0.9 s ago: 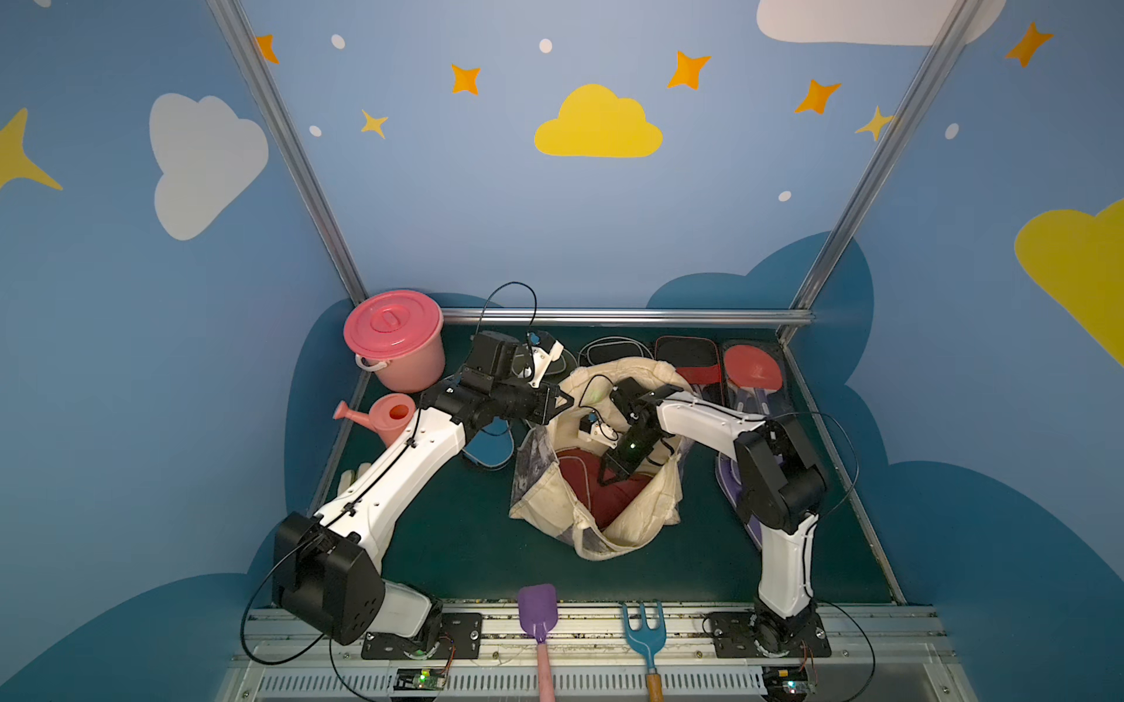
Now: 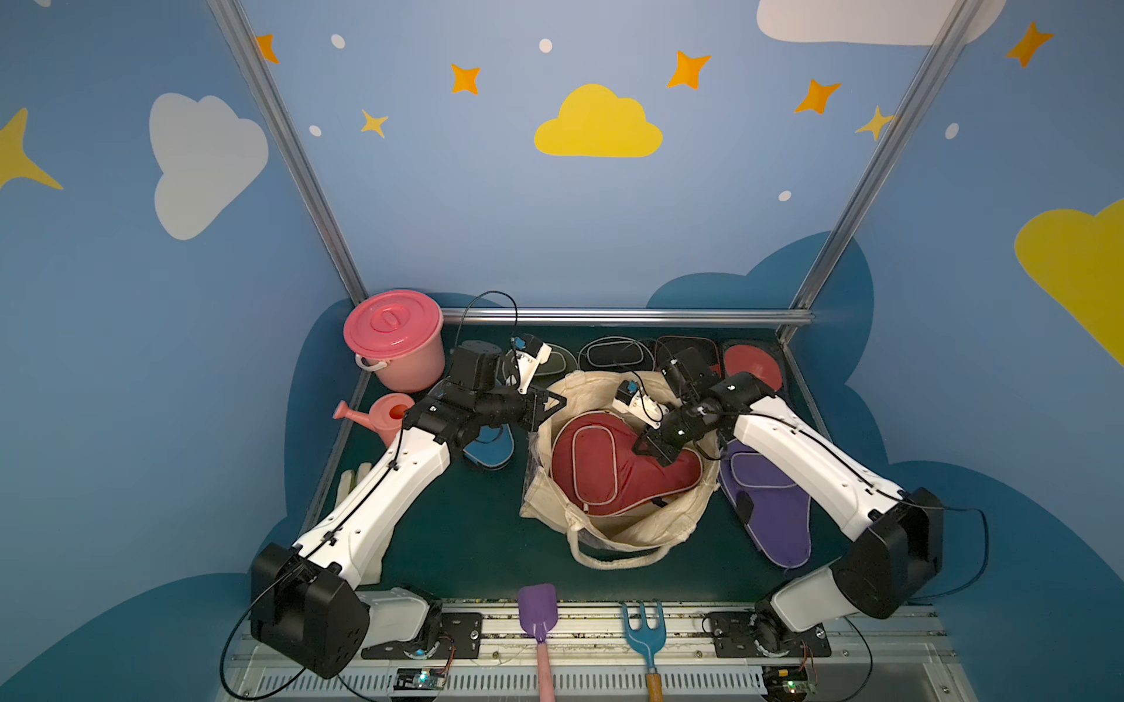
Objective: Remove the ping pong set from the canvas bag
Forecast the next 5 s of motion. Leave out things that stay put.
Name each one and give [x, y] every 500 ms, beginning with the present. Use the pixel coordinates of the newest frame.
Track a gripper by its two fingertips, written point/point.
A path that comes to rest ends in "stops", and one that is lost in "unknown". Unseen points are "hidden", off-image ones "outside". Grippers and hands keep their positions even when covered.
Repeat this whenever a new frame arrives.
red ping pong paddle case: [616, 463] [652, 430] [675, 417] [670, 396] [641, 387] [607, 381] [571, 405] [533, 449] [496, 493] [492, 502] [484, 515]
cream canvas bag: [620, 467] [639, 467] [660, 463] stops
robot's left gripper: [565, 401]/[566, 401] [581, 400]/[581, 400] [597, 402]/[597, 403] [551, 368]/[586, 385] [541, 348]/[574, 376] [566, 382]/[568, 386] [461, 357]/[468, 358] [440, 439]/[449, 437] [451, 496]/[459, 493] [456, 496]/[464, 493] [426, 509]/[462, 496]
robot's right gripper: [634, 450]/[635, 449] [671, 418]/[671, 417] [699, 407]/[699, 407] [699, 394]/[700, 394] [676, 379]/[676, 378] [657, 374]/[657, 374] [654, 387]/[675, 351] [667, 429]/[689, 397] [658, 440]/[677, 411] stops

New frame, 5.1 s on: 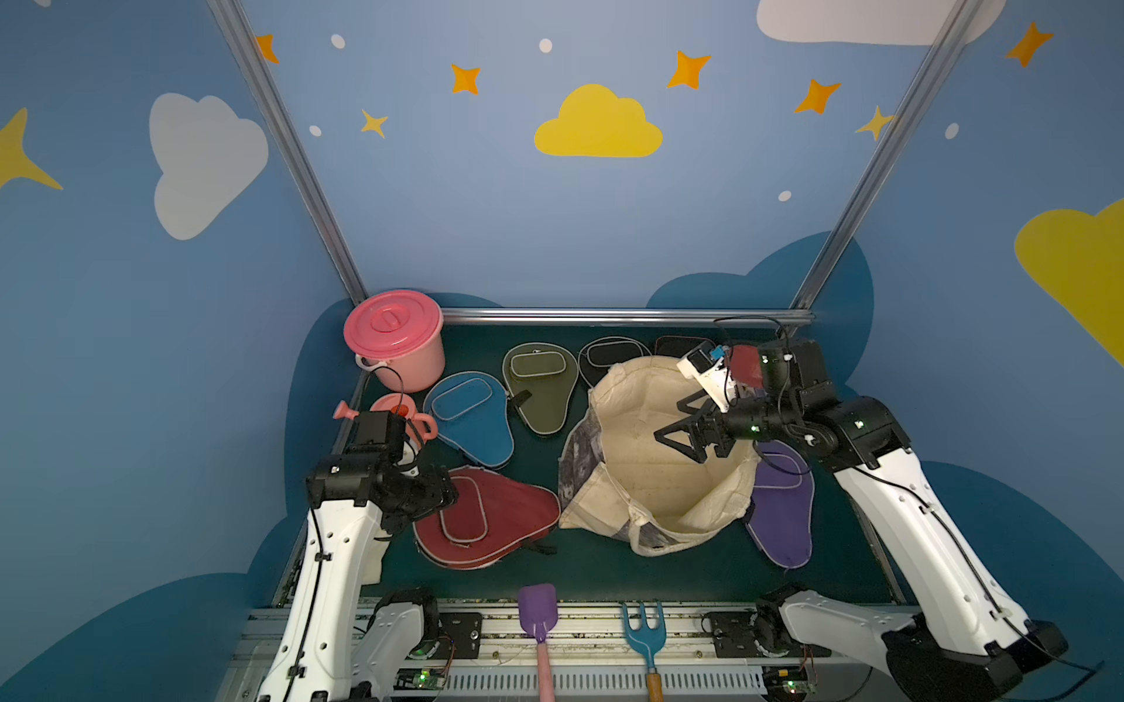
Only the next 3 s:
robot's left gripper: [423, 508]/[459, 495] [408, 494]/[458, 480] [416, 419]/[467, 417] [412, 449]/[458, 440] [409, 450]/[452, 439] [414, 436]/[455, 427] [416, 436]/[457, 428]
robot's right gripper: [657, 434]/[677, 408] [660, 429]/[682, 402] [787, 353]/[834, 362] [743, 434]/[786, 439] [733, 432]/[774, 437] [714, 428]/[753, 430] [715, 426]/[754, 429]

